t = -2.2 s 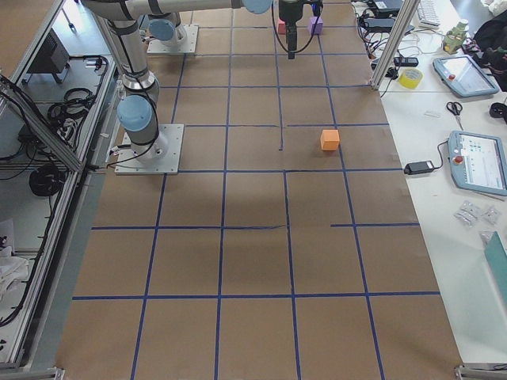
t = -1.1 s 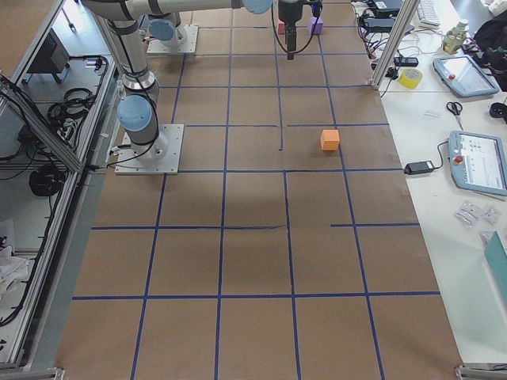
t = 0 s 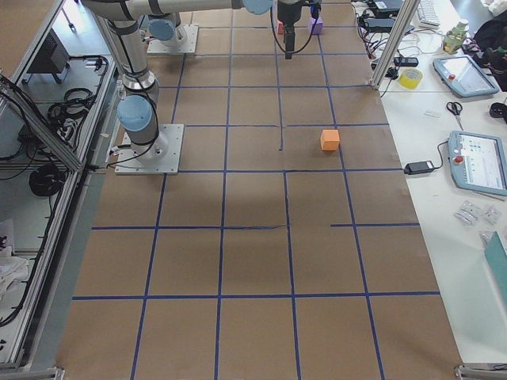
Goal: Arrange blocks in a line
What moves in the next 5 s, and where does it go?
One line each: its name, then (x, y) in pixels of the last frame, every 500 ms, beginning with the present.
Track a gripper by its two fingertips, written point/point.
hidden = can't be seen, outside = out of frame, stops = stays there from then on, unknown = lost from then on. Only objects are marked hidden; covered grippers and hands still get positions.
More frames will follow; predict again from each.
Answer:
orange block: (330, 140) (330, 140) (330, 140) (330, 140) (330, 140) (330, 140) (330, 140) (330, 140) (330, 140) (330, 137) (327, 110)
robot's right gripper: (287, 43)/(289, 58) (287, 43)/(289, 58) (287, 43)/(288, 58) (289, 43)/(290, 58) (310, 61)/(311, 77) (328, 102)/(330, 118) (331, 122)/(334, 138) (331, 129)/(334, 145) (331, 134)/(333, 147) (333, 132)/(335, 142) (337, 101)/(339, 111)

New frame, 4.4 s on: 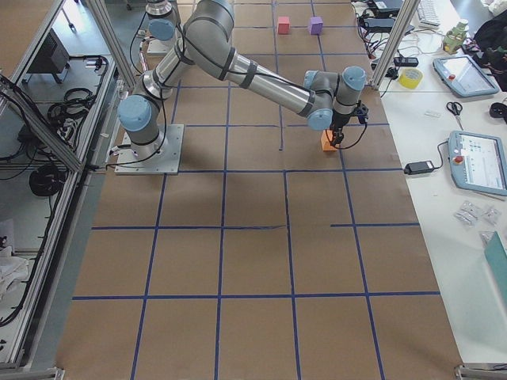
orange block: (330, 140) (327, 113) (325, 86) (320, 71) (317, 69) stops
robot's left gripper: outside outside outside outside outside outside outside outside (304, 18)/(303, 28) (316, 46)/(314, 56) (319, 59)/(318, 69)
robot's right gripper: (332, 134)/(334, 144) (337, 106)/(339, 115) (328, 74)/(329, 83) (321, 63)/(321, 71) (317, 63)/(318, 71) (318, 55)/(320, 68) (324, 33)/(327, 46) (310, 14)/(313, 28) (282, 18)/(284, 31) (273, 21)/(275, 35) (273, 22)/(274, 35)

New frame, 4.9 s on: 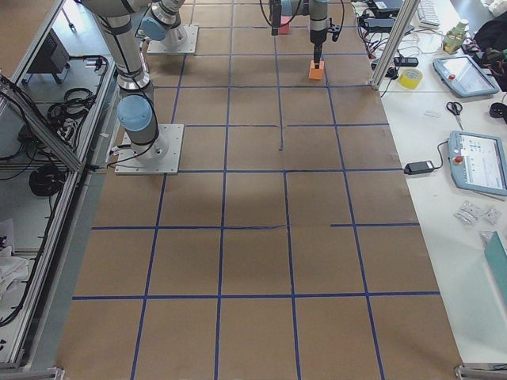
orange block: (316, 70) (317, 61) (318, 53) (319, 45) (313, 29) (307, 13) (305, 17) (304, 22) stops
robot's left gripper: (319, 57)/(318, 67) (318, 63)/(317, 73) (318, 65)/(318, 71) (320, 45)/(321, 51) (314, 22)/(316, 28) (306, 12)/(308, 17) (301, 13)/(303, 18) (302, 16)/(303, 22) (301, 21)/(302, 26) stops
robot's right gripper: (273, 22)/(274, 35) (273, 22)/(274, 35) (273, 22)/(274, 35) (272, 22)/(274, 36) (280, 22)/(282, 36) (291, 26)/(293, 40) stops

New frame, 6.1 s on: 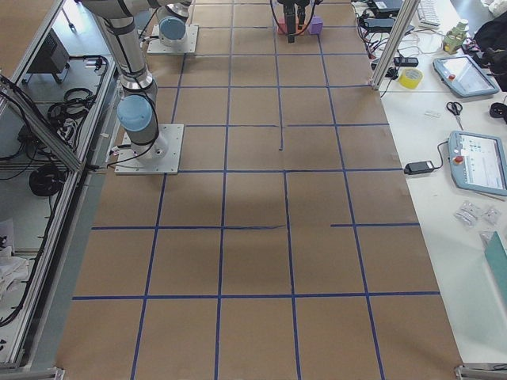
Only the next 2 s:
robot's left gripper: (299, 25)/(300, 30) (303, 20)/(304, 27) (304, 10)/(305, 18) outside/(294, 0) outside

